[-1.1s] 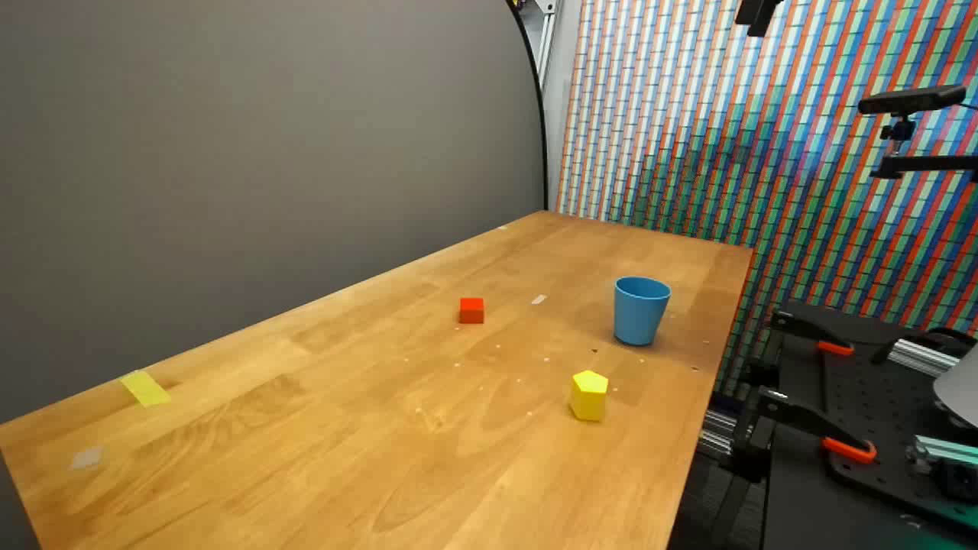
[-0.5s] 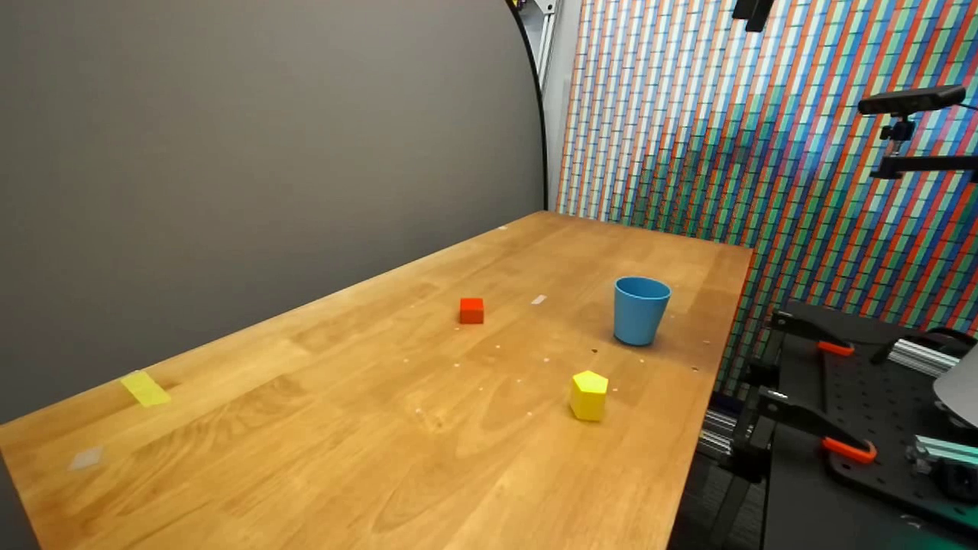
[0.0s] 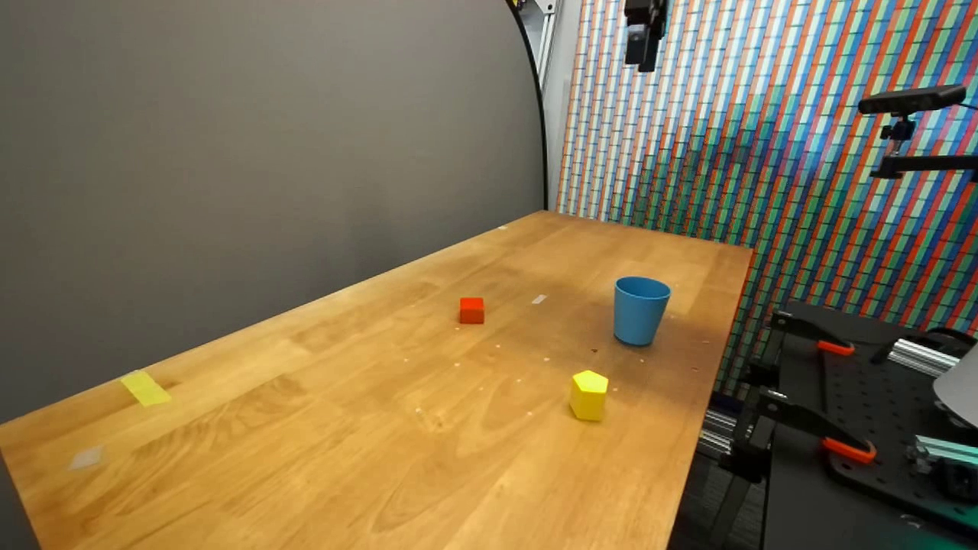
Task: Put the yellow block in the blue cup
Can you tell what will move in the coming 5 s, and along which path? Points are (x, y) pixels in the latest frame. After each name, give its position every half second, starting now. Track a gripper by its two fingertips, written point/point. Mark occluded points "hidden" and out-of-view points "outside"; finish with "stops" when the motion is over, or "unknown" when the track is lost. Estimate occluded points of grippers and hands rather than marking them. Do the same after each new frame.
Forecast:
yellow pentagonal block: (588, 396) (588, 396) (588, 396) (588, 396) (588, 396) (588, 396) (588, 396) (588, 396) (586, 370) (583, 321) (590, 287)
gripper: (645, 73)/(635, 67) (558, 159)/(544, 152) (557, 204)/(548, 202) (562, 211)/(556, 210) (565, 267)/(564, 276) (581, 314)/(588, 342) (579, 343)/(588, 380) (577, 382)/(587, 418) (572, 386)/(574, 402) (574, 348)/(571, 362) (573, 261)/(564, 268)

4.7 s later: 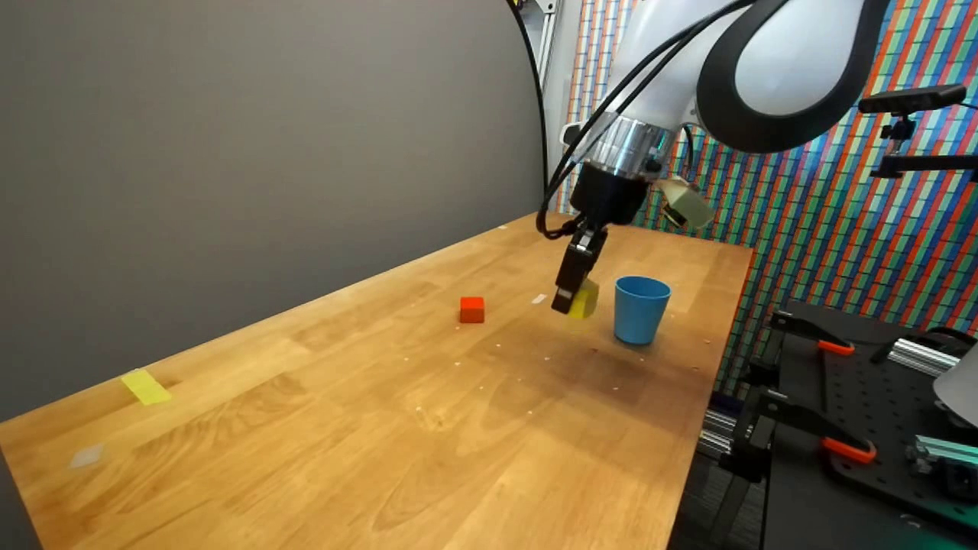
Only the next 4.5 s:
yellow pentagonal block: (581, 298) (598, 277) (615, 256) (626, 252) (633, 258) (637, 264) hidden hidden hidden hidden
gripper: (564, 303)/(559, 313) (589, 247)/(580, 252) (610, 254)/(597, 256) (618, 258)/(604, 260) (627, 266)/(612, 266) (631, 271)/(616, 272) (638, 273)/(616, 273) (645, 269)/(612, 269) (642, 273)/(623, 280) (677, 244)/(677, 249)

